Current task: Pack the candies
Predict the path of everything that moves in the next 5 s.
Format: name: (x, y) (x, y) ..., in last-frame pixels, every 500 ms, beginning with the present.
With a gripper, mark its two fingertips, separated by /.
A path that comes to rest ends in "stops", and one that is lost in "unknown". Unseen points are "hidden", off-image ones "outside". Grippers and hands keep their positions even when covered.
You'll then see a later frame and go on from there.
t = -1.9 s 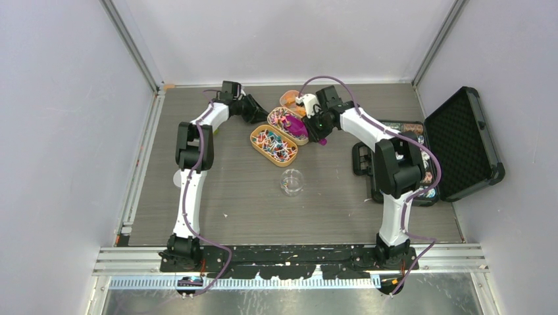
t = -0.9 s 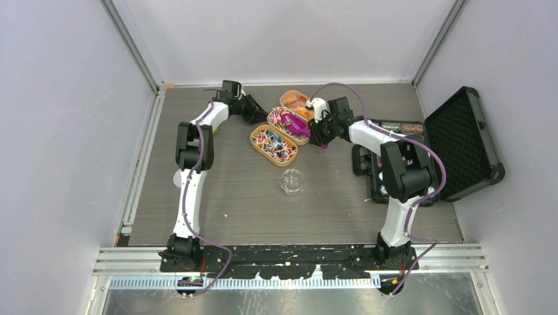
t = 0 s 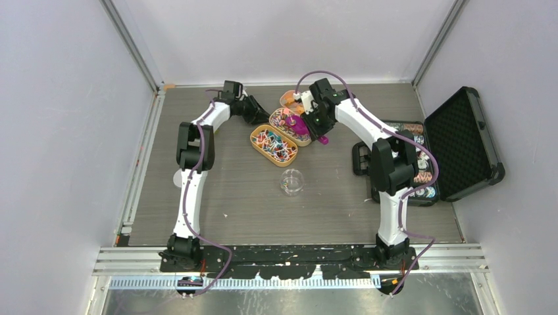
magenta plastic scoop: (303, 128) (304, 125) (302, 132) (301, 154) hidden hidden (287, 156) (281, 149) (281, 150) (282, 152) (280, 147)
robot's left gripper: (269, 120)/(272, 117) (269, 120)/(272, 116) (261, 113)/(270, 103) (242, 119)/(260, 108) (223, 146)/(243, 135) (214, 153)/(237, 145) (234, 147)/(249, 140) (254, 146)/(265, 140) (264, 144)/(264, 143) (264, 151)/(264, 150) (261, 145)/(261, 144)
robot's right gripper: (313, 140)/(318, 136) (317, 140)/(321, 136) (324, 144)/(327, 138) (327, 167)/(329, 159) (337, 177)/(337, 169) (336, 173)/(335, 166) (325, 169)/(326, 161) (301, 164)/(304, 157) (302, 162)/(305, 156) (302, 155)/(307, 143) (304, 162)/(310, 146)

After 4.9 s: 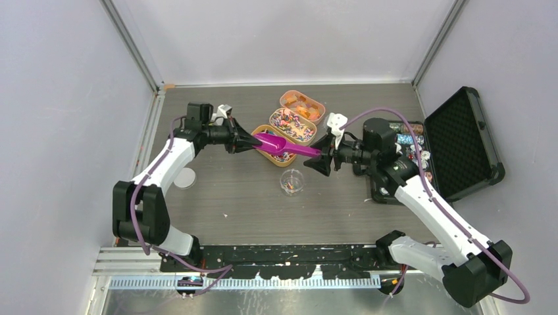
magenta plastic scoop: (280, 147) (281, 149) (279, 146) (290, 127) (298, 128) (305, 128) (305, 128) (302, 129) stops
robot's left gripper: (261, 144)/(261, 143) (261, 147)/(262, 146) (259, 154)/(262, 144) (243, 129)/(256, 117) (248, 110)/(257, 103) (260, 116)/(266, 111) (266, 120)/(271, 115) (269, 121)/(273, 117) stops
robot's right gripper: (304, 163)/(310, 147) (302, 160)/(308, 142) (302, 155)/(304, 148) (310, 135)/(314, 129) (322, 133)/(326, 128) (319, 130)/(323, 124) (312, 128)/(316, 123) (314, 134)/(318, 129) (317, 140)/(321, 135) stops

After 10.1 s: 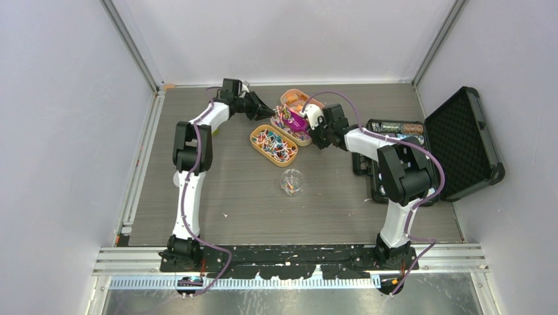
magenta plastic scoop: (296, 123) (297, 124) (298, 124) (299, 126) (301, 126) (302, 119) (302, 109) (302, 118) (307, 146) (316, 175) (318, 179)
robot's left gripper: (273, 115)/(275, 113) (274, 116)/(275, 114) (273, 117)/(275, 115) (273, 117)/(275, 115) (272, 114)/(274, 112) (261, 114)/(271, 104) (228, 108)/(251, 99) (205, 148)/(231, 142) (204, 168)/(230, 168) (208, 166)/(233, 168) (208, 165)/(233, 168)
robot's right gripper: (314, 142)/(318, 138) (315, 143)/(319, 139) (317, 143)/(321, 139) (318, 145)/(322, 141) (319, 146)/(324, 142) (320, 143)/(324, 139) (320, 130)/(325, 126) (322, 141)/(327, 136) (331, 167)/(335, 161) (351, 188)/(353, 180) (356, 188)/(358, 180)

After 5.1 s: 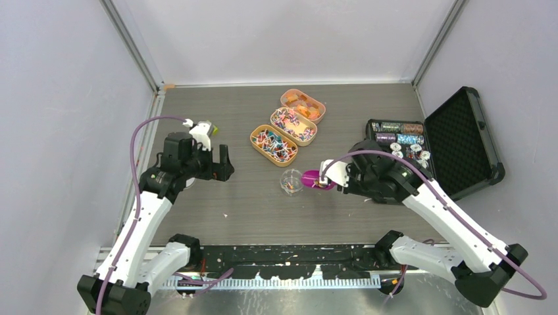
magenta plastic scoop: (318, 180) (314, 179) (307, 180) hidden hidden hidden hidden (267, 165) (269, 156) (291, 139) (296, 144)
robot's left gripper: (208, 165)/(233, 168) (208, 164)/(233, 168) (206, 164)/(231, 167) (203, 163)/(229, 166) (202, 163)/(228, 166) (201, 163)/(227, 166) (203, 165)/(228, 167) (230, 155)/(244, 154) (244, 152)/(253, 150) (224, 144)/(247, 141) (217, 152)/(241, 151)
robot's right gripper: (355, 188)/(356, 180) (350, 183)/(350, 176) (344, 177)/(343, 169) (340, 172)/(339, 165) (339, 170)/(337, 162) (340, 167)/(338, 159) (324, 168)/(325, 160) (299, 175)/(302, 168) (290, 165)/(294, 158) (305, 145)/(310, 140) (303, 147)/(307, 142)

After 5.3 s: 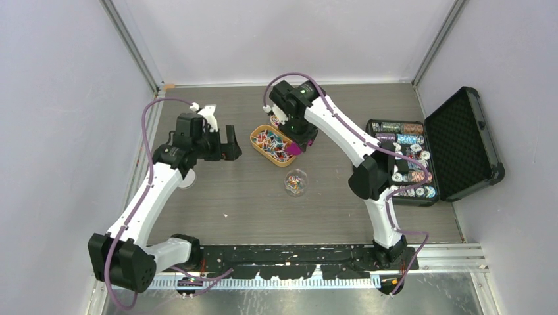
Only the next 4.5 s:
magenta plastic scoop: (298, 147) (291, 149) (286, 149) (284, 149) (283, 148) (282, 148) (283, 148) (285, 147) (289, 142) (292, 136)
robot's left gripper: (216, 151)/(240, 151) (215, 151)/(239, 151) (213, 151)/(238, 151) (211, 151)/(236, 151) (216, 148)/(229, 144) (235, 125)/(237, 124) (254, 135)/(255, 134) (253, 136)/(256, 135) (244, 129)/(253, 125) (225, 125)/(247, 119)
robot's right gripper: (304, 150)/(309, 145) (302, 156)/(306, 151) (300, 156)/(304, 151) (296, 157)/(300, 152) (296, 158)/(300, 153) (295, 157)/(299, 152) (294, 157)/(298, 153) (301, 162)/(305, 157) (305, 161)/(309, 156) (317, 159)/(322, 154)

